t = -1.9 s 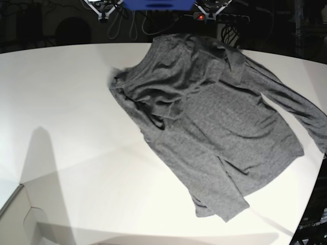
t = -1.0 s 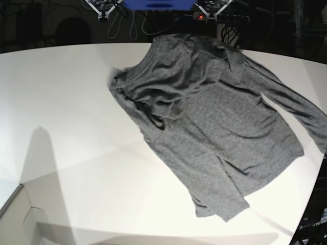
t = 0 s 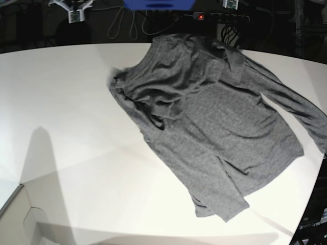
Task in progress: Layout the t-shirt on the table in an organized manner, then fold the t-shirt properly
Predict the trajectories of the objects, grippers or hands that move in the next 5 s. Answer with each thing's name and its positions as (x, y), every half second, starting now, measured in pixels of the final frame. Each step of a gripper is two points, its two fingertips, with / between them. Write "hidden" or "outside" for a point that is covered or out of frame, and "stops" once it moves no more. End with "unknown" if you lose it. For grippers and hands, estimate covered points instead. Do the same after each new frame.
grey long-sleeved t-shirt: (215, 116) (215, 116) (215, 116) (215, 116) (215, 116) (215, 116) (215, 116) (215, 116) (210, 121) (203, 129) (196, 136)
robot's left gripper: (218, 0)/(218, 0) (229, 20)/(229, 20) (237, 25)/(233, 24) (264, 31)/(249, 32) (265, 34)/(250, 34) (270, 35)/(255, 35) (270, 35)/(255, 35) (270, 39)/(255, 39) (270, 39)/(255, 39) (271, 41)/(255, 42) (274, 69)/(258, 71)
robot's right gripper: (87, 16)/(86, 16) (83, 50)/(82, 50) (116, 69)/(106, 71) (127, 81)/(112, 85) (126, 77)/(112, 80) (119, 86)/(118, 86) (119, 78)/(116, 79) (129, 88)/(111, 92) (126, 83)/(114, 85) (93, 120)/(92, 120) (53, 153)/(52, 153)

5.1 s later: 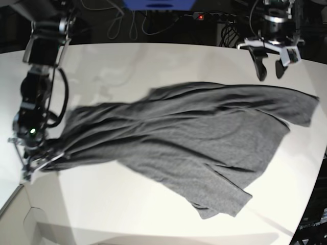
grey long-sleeved t-shirt: (194, 138) (179, 140) (178, 140) (178, 140) (178, 140) (178, 140) (180, 139) (183, 135) (184, 133) (182, 133) (174, 131)
robot's left gripper: (275, 77)/(259, 78) (289, 115)/(274, 119) (279, 120)/(266, 125) (276, 113)/(264, 118) (275, 123)/(264, 129) (271, 128)/(270, 129) (287, 145)/(286, 145) (295, 131)/(294, 132) (295, 131)/(294, 131) (295, 131)/(294, 132) (290, 138)/(289, 139)
robot's right gripper: (44, 160)/(43, 159) (39, 150)/(31, 147) (41, 129)/(26, 123) (48, 109)/(33, 104) (49, 106)/(33, 101) (49, 106)/(33, 101) (49, 106)/(33, 101) (66, 110)/(49, 107) (72, 124)/(52, 122) (62, 117)/(60, 116) (29, 123)/(29, 123)

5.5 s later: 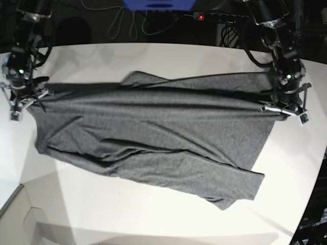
robot's left gripper: (284, 116)/(283, 117) (290, 114)/(289, 114) (288, 108)/(287, 108) (301, 95)/(289, 104) (307, 153)/(295, 163) (267, 184)/(253, 191) (269, 170)/(256, 178) (260, 171)/(247, 178) (251, 176)/(237, 182) (246, 172)/(243, 174) (249, 180)/(248, 181)
robot's right gripper: (27, 103)/(26, 103) (29, 96)/(28, 96) (29, 95)/(24, 94) (34, 99)/(24, 99) (38, 95)/(28, 95) (34, 92)/(24, 91) (31, 94)/(21, 93) (31, 89)/(21, 88) (32, 85)/(22, 84) stops

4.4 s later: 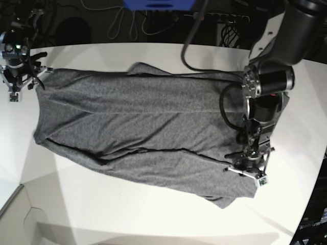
grey long-sleeved t-shirt: (164, 125) (165, 125) (165, 125) (164, 124) (164, 124) (164, 124) (164, 124) (164, 124) (164, 126) (161, 134) (161, 134)
robot's left gripper: (247, 172)/(241, 174) (246, 177)/(245, 177) (253, 164)/(251, 164) (260, 155)/(250, 158) (276, 145)/(268, 151) (276, 148)/(268, 153) (268, 151)/(265, 153) (288, 192)/(287, 192) outside outside (255, 224)/(236, 231)

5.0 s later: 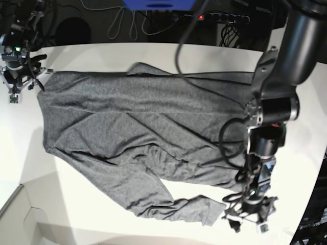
grey long-sleeved t-shirt: (161, 134) (161, 134) (161, 134) (162, 134) (161, 133) (159, 131) (159, 131) (159, 131) (159, 131) (162, 129) (169, 127)
robot's left gripper: (255, 224)/(236, 231) (265, 183)/(245, 192) (265, 162)/(247, 171) (271, 137)/(252, 145) (273, 128)/(253, 135) (273, 172)/(254, 182) (255, 157)/(237, 166) (283, 140)/(265, 150) (240, 172)/(239, 173) (244, 156)/(244, 156) (276, 134)/(275, 134)
robot's right gripper: (32, 85)/(22, 84) (31, 95)/(21, 94) (59, 124)/(49, 125) (75, 124)/(66, 126) (70, 115)/(60, 117) (60, 110)/(50, 112) (62, 113)/(52, 115) (67, 113)/(56, 115) stops

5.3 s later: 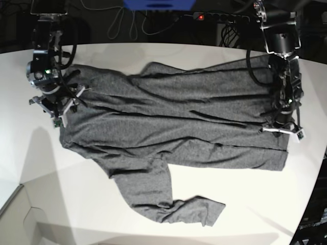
robot's left gripper: (275, 136)/(275, 136) (289, 148)/(281, 155) (290, 160)/(281, 171) (288, 155)/(279, 166) (286, 153)/(278, 164) (282, 157)/(280, 159) (285, 172)/(285, 172) (271, 211)/(270, 211) (277, 203)/(277, 204) (277, 197)/(277, 198) (281, 193)/(280, 194)
robot's right gripper: (74, 109)/(64, 111) (74, 107)/(63, 109) (74, 107)/(64, 109) (74, 107)/(64, 109) (74, 107)/(64, 109) (74, 105)/(64, 107) (74, 105)/(64, 107) (74, 105)/(63, 107) (71, 120)/(60, 122) (135, 135)/(124, 139) (134, 126)/(131, 127)

